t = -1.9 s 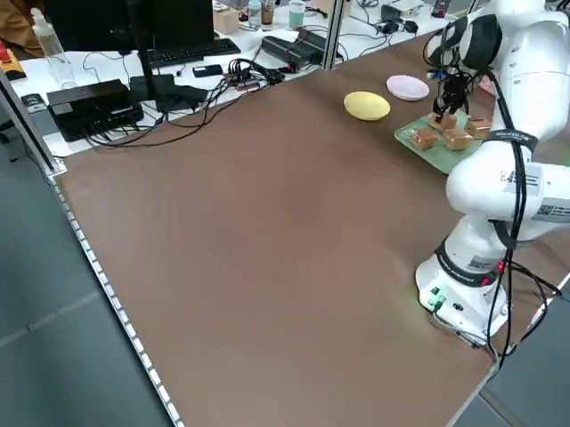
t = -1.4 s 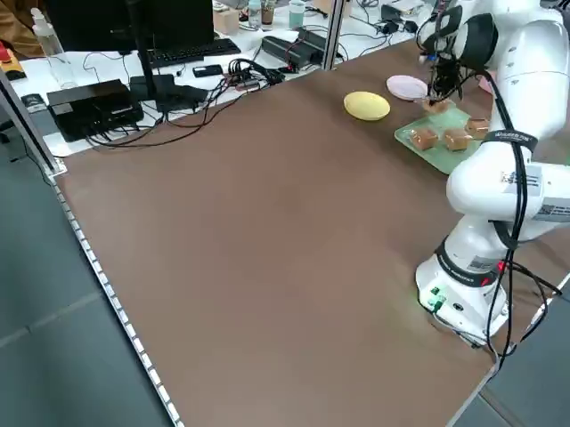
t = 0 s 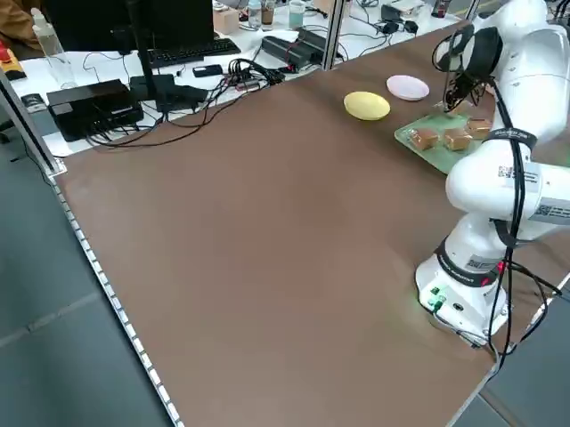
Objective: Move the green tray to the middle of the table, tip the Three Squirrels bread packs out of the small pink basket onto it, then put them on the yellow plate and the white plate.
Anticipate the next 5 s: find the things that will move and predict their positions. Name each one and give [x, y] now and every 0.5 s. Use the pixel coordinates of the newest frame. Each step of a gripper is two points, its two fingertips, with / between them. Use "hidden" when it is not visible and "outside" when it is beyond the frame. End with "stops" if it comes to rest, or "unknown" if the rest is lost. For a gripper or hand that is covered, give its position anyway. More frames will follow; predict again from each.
wrapped bread pack: [457, 140] [457, 140] [457, 140] [457, 140] [457, 140] [457, 140] [457, 140] [458, 140] [458, 139] [454, 140] [444, 143]
robot's left gripper: [459, 103]/[450, 109] [470, 108]/[462, 114] [464, 108]/[456, 114] [463, 103]/[450, 114] [447, 96]/[434, 104] [463, 119]/[446, 125] [465, 128]/[446, 133] [469, 132]/[449, 137] [465, 137]/[451, 141] [459, 139]/[452, 141] [448, 143]/[441, 145]

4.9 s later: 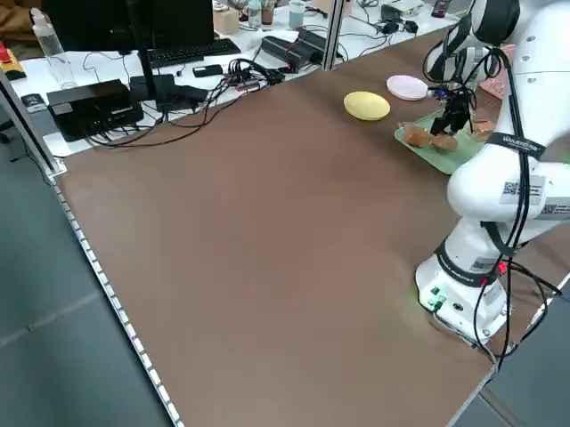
robot's left gripper: [449, 142]/[442, 144] [450, 146]/[442, 148] [450, 150]/[441, 152] [455, 143]/[439, 149] [455, 132]/[439, 138] [435, 92]/[419, 97] [365, 58]/[345, 63] [344, 40]/[321, 44] [354, 34]/[331, 40] [371, 62]/[349, 67] [378, 83]/[358, 90]
robot's right gripper: outside outside outside outside outside outside outside outside outside [483, 25]/[473, 29] [459, 60]/[448, 64]

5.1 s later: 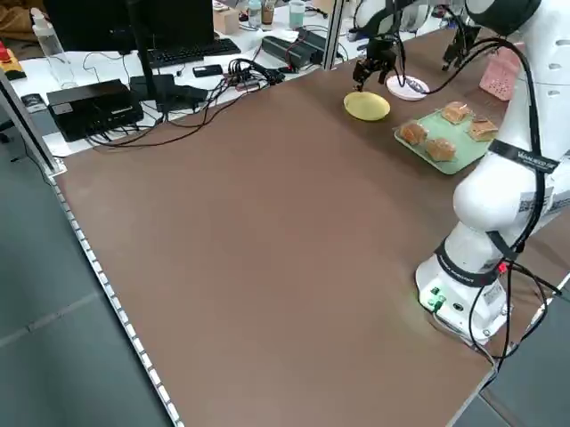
wrapped bread pack: [456, 113] [456, 113] [456, 113] [455, 112] [453, 110] [452, 107] [443, 95] [425, 69] [416, 71] [410, 79] [408, 82]
wrapped bread pack: [412, 133] [412, 133] [412, 133] [412, 132] [412, 132] [412, 132] [405, 124] [388, 105] [379, 102] [372, 104] [369, 104]
robot's left gripper: [381, 85]/[362, 92] [405, 101]/[391, 109] [413, 112]/[399, 120] [418, 118]/[404, 125] [418, 125]/[403, 132] [414, 129]/[401, 135] [408, 127]/[400, 130] [386, 100]/[378, 103] [375, 106]/[368, 108] [367, 101]/[360, 104] [368, 97]/[361, 100]
robot's right gripper: [456, 69]/[444, 73] [458, 91]/[446, 95] [460, 97]/[448, 102] [462, 105]/[450, 110] [459, 108]/[449, 112] [458, 108]/[451, 111] [447, 82]/[440, 83] [426, 57]/[419, 56] [415, 66]/[408, 66] [411, 74]/[405, 75] [414, 71]/[403, 73]

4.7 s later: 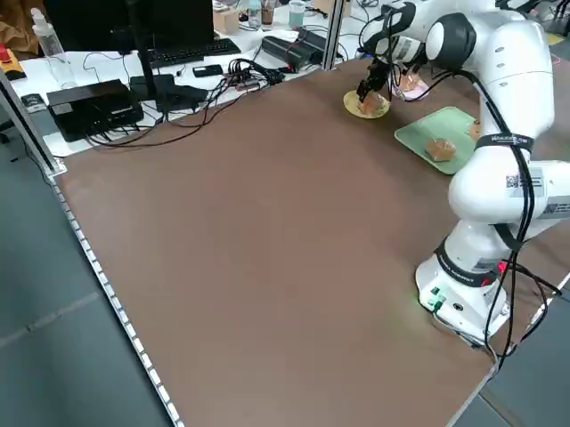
wrapped bread pack: [440, 149] [440, 149] [440, 149] [440, 149] [440, 149] [440, 149] [441, 150] [442, 151] [440, 147] [425, 123] [407, 108]
wrapped bread pack: [483, 131] [483, 131] [483, 131] [483, 131] [483, 131] [484, 131] [485, 131] [485, 131] [482, 127] [464, 106] [447, 91]
robot's left gripper: [368, 101]/[361, 103] [368, 95]/[361, 99] [369, 94]/[360, 99] [373, 89]/[359, 97] [394, 92]/[379, 96] [444, 124]/[425, 127] [455, 138]/[434, 141] [453, 148]/[432, 151] [450, 154]/[430, 157] [427, 126]/[413, 130] [399, 86]/[385, 90]
robot's right gripper: [413, 72]/[404, 74] [418, 71]/[406, 73] [437, 55]/[424, 58] [470, 75]/[456, 81] [487, 101]/[472, 105] [493, 115]/[478, 119] [490, 123]/[475, 126] [488, 127]/[474, 130] [482, 126]/[473, 128] [463, 102]/[455, 101] [443, 56]/[435, 55]

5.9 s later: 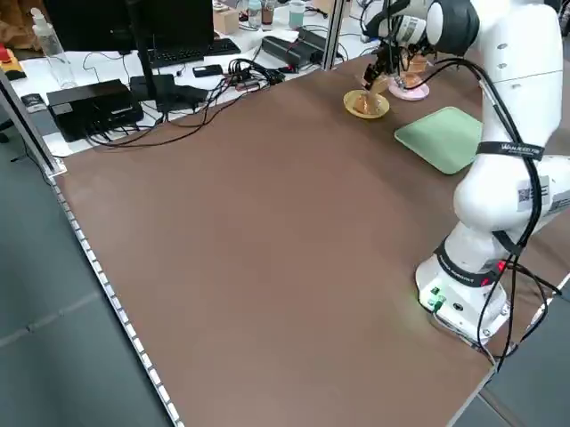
wrapped bread pack: [375, 83] [375, 86] [368, 84] [367, 81] [368, 84] [368, 91] [368, 92] [367, 89] [367, 90] [368, 93] [369, 96]
robot's left gripper: [381, 85]/[368, 90] [381, 89]/[370, 96] [373, 87]/[363, 94] [371, 82]/[360, 89] [374, 85]/[363, 92] [372, 94]/[361, 100] [371, 98]/[360, 104] [369, 91]/[358, 97] [374, 90]/[363, 97] [373, 96]/[362, 103] [374, 95]/[362, 103]
robot's right gripper: [418, 61]/[409, 60] [416, 66]/[408, 66] [416, 67]/[408, 67] [419, 68]/[405, 68] [420, 68]/[404, 68] [420, 65]/[404, 65] [420, 63]/[404, 63] [419, 62]/[403, 62] [423, 54]/[407, 54] [454, 10]/[439, 11] outside

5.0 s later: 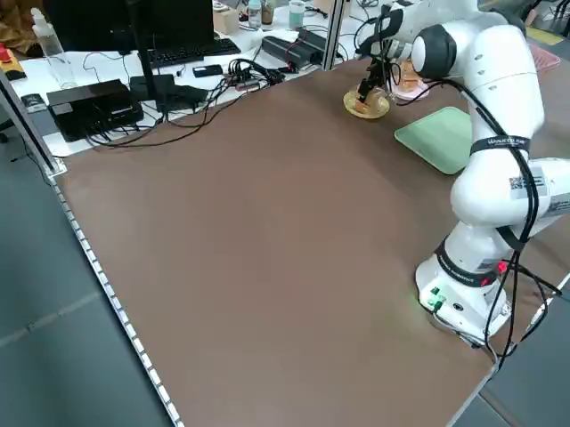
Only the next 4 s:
robot's left gripper: [374, 95]/[362, 103] [375, 95]/[362, 103] [373, 91]/[360, 99] [374, 82]/[361, 91] [374, 66]/[360, 74] [367, 36]/[350, 42] [352, 14]/[331, 19] outside/[334, 10] outside/[331, 7]

